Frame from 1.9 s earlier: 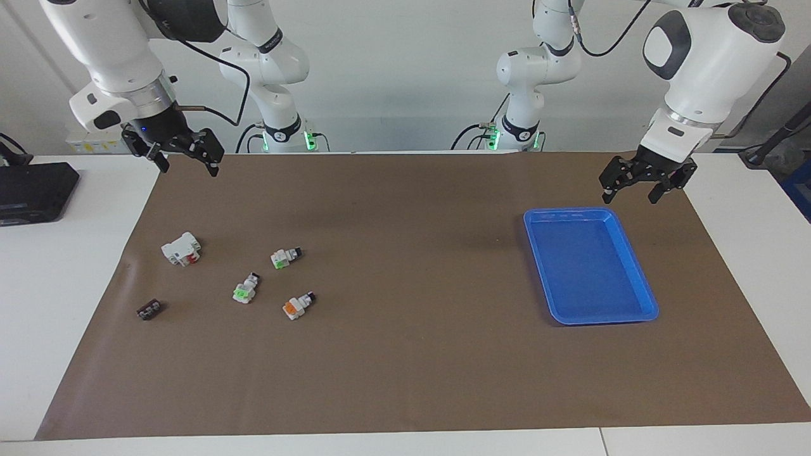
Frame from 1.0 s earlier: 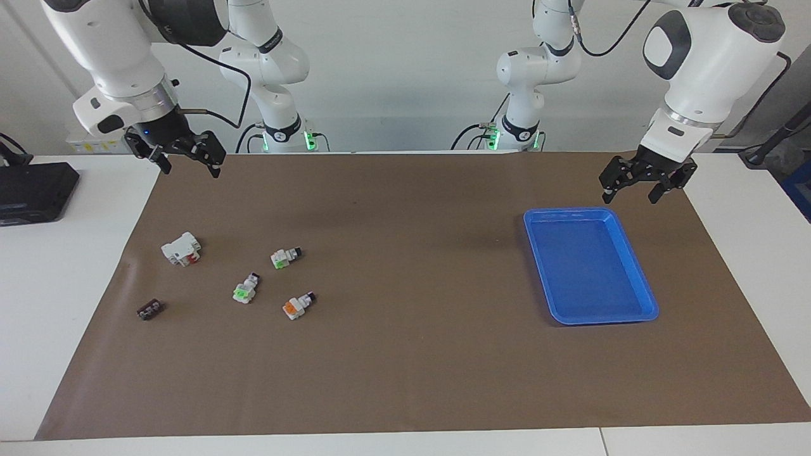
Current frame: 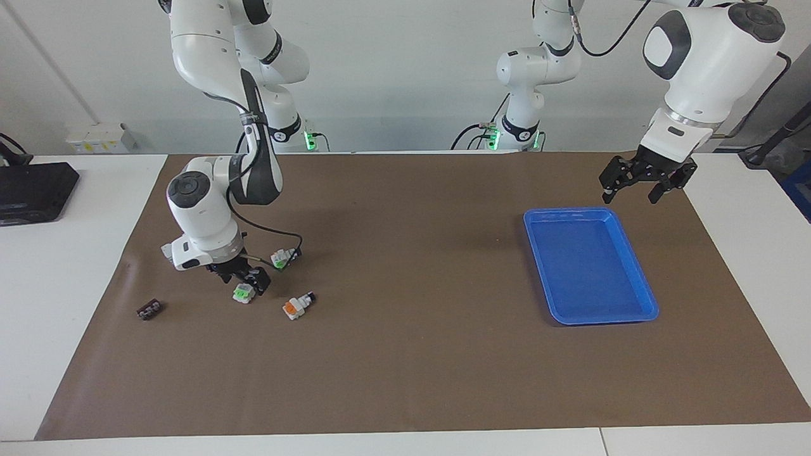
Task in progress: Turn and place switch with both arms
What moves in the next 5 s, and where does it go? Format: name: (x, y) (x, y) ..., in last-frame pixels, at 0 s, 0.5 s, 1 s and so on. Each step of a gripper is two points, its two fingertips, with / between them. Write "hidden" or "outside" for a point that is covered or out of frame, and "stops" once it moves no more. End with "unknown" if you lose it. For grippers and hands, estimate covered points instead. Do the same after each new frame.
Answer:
white and green switch with black knob: (246, 289) (246, 289) (246, 289) (265, 278) (322, 246) (388, 214) (448, 192) (460, 202) stops
robot's left gripper: (608, 200)/(651, 199) (608, 200)/(651, 199) (608, 200)/(651, 199) (608, 200)/(651, 199) (608, 200)/(651, 199) (600, 200)/(643, 200) (563, 196)/(599, 202) (519, 195)/(545, 205) (485, 192)/(503, 202) (485, 187)/(496, 192) (479, 188)/(487, 190)
robot's right gripper: (228, 282)/(260, 293) (233, 287)/(263, 299) (240, 293)/(255, 299) (249, 287)/(260, 294) (317, 249)/(325, 258) (390, 212)/(395, 225) (447, 195)/(449, 209) (457, 203)/(458, 216) (463, 200)/(464, 213) stops

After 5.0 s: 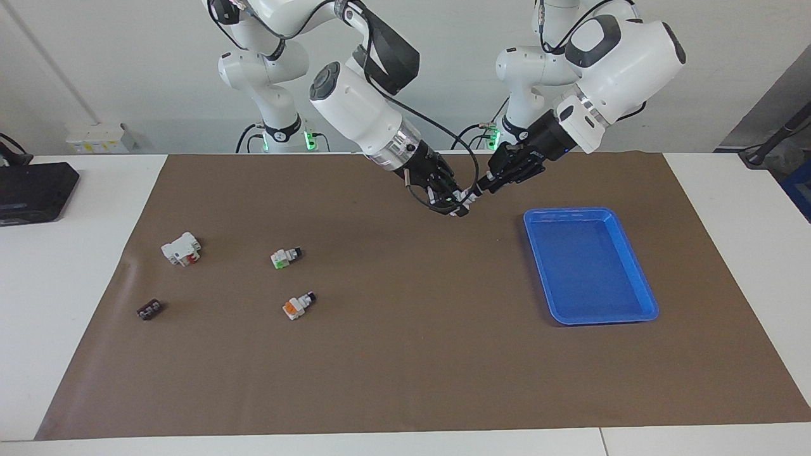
robot's left gripper: (480, 187)/(488, 190) (470, 189)/(476, 190) (471, 189)/(475, 189) (472, 189)/(474, 189) (472, 189)/(474, 189) (473, 189)/(475, 190) (473, 189)/(476, 191) (473, 189)/(477, 192) (470, 189)/(474, 192) (469, 189)/(473, 192) (463, 185)/(466, 189)

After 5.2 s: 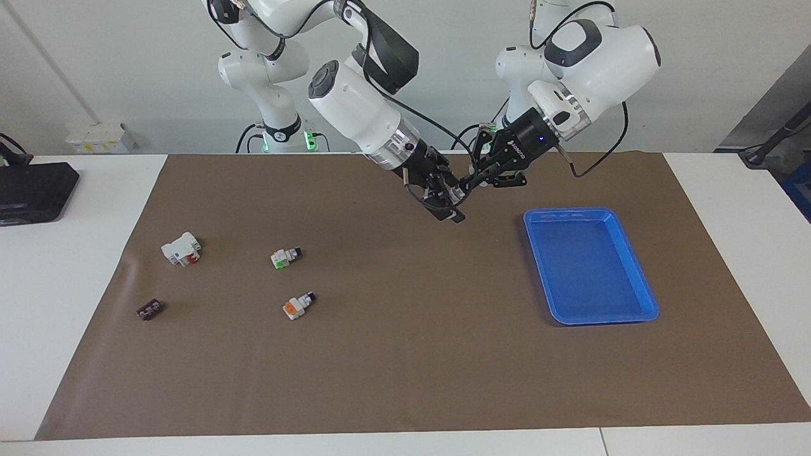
white and green switch with black knob: (460, 187) (471, 206) (526, 215) (593, 228) (606, 241) (599, 252) stops
robot's left gripper: (462, 185)/(466, 188) (480, 194)/(483, 198) (538, 206)/(542, 209) (614, 209)/(618, 210) (613, 234)/(617, 235) (617, 237)/(634, 240) (601, 228)/(640, 232) (592, 194)/(634, 196) (593, 183)/(639, 184) (600, 192)/(647, 192) (603, 195)/(649, 194)
robot's right gripper: (458, 189)/(460, 219) (457, 189)/(460, 219) (451, 191)/(456, 220) (402, 201)/(420, 221) (310, 211)/(342, 224) (242, 204)/(283, 212) (197, 183)/(242, 189) (164, 165)/(210, 172) (168, 165)/(214, 171) (170, 163)/(216, 170) (178, 163)/(222, 168)

